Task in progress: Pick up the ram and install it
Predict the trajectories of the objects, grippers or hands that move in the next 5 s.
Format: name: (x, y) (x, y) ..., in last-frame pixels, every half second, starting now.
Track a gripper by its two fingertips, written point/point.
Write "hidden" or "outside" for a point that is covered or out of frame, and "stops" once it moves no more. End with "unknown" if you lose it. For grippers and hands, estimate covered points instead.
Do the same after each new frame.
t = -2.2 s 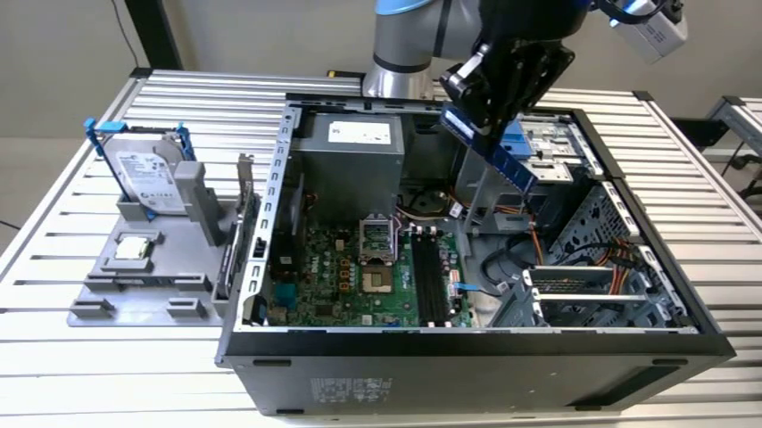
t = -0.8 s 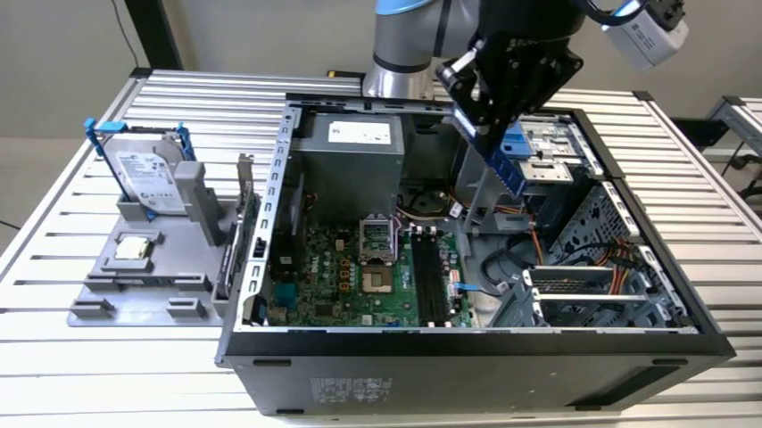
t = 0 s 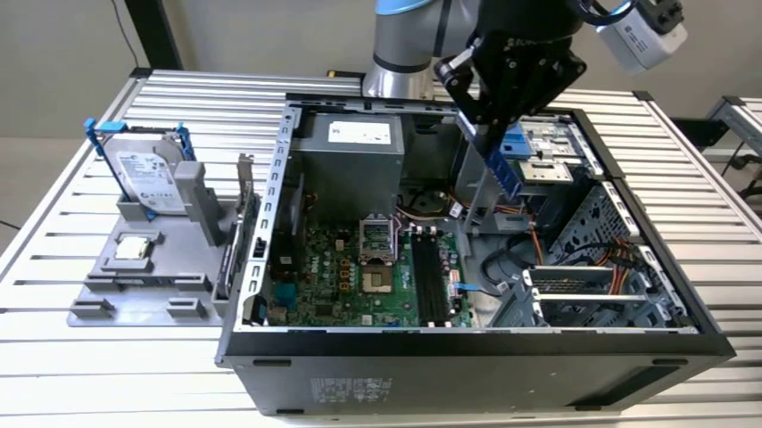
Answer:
gripper: (485, 149)/(485, 149) (484, 149)/(484, 149) (483, 149)/(483, 149) (482, 150)/(482, 150) (481, 150)/(481, 150) (480, 151)/(480, 151) (480, 151)/(480, 151) (480, 151)/(480, 151) (478, 156)/(478, 156) (480, 163)/(480, 163) (481, 167)/(481, 167)

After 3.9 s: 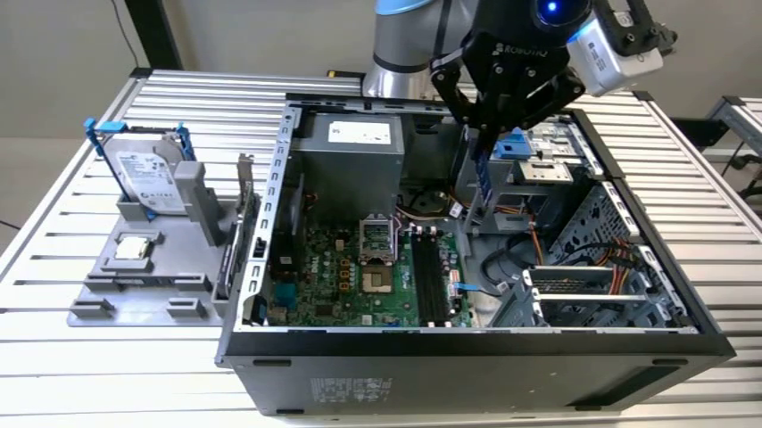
dark RAM stick: (481, 152) (481, 156) (482, 160) (482, 164) (482, 165) (483, 167) (483, 168) (483, 168) (480, 172) (477, 177) (474, 184)
gripper: (478, 155)/(478, 155) (480, 162)/(480, 162) (481, 167)/(481, 167) (481, 168)/(481, 168) (481, 168)/(481, 168) (481, 169)/(481, 169) (481, 169)/(481, 169) (480, 170)/(480, 170) (479, 174)/(479, 174) (477, 180)/(477, 180) (474, 186)/(474, 186)

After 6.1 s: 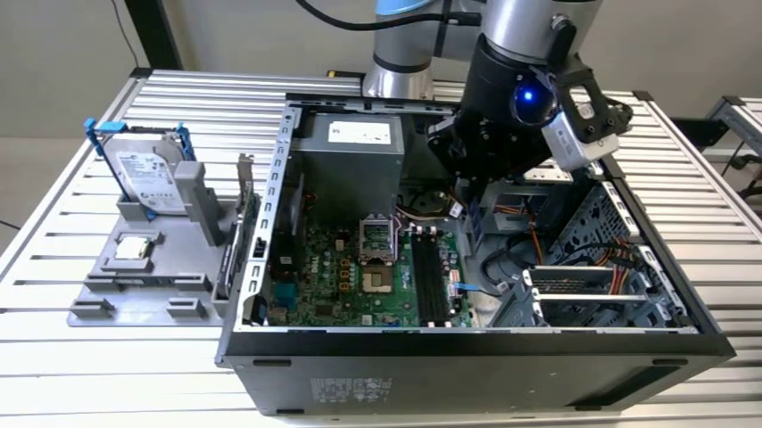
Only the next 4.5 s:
dark RAM stick: (469, 199) (466, 205) (464, 212) (462, 218) (460, 224) (457, 229) (454, 234) (452, 240) (449, 245) (446, 249)
gripper: (470, 198)/(470, 198) (468, 204)/(468, 204) (466, 210)/(466, 210) (465, 217)/(465, 217) (463, 223)/(463, 223) (461, 229)/(461, 229) (459, 234)/(459, 234) (454, 239)/(454, 239) (452, 244)/(452, 244) (449, 248)/(449, 248)

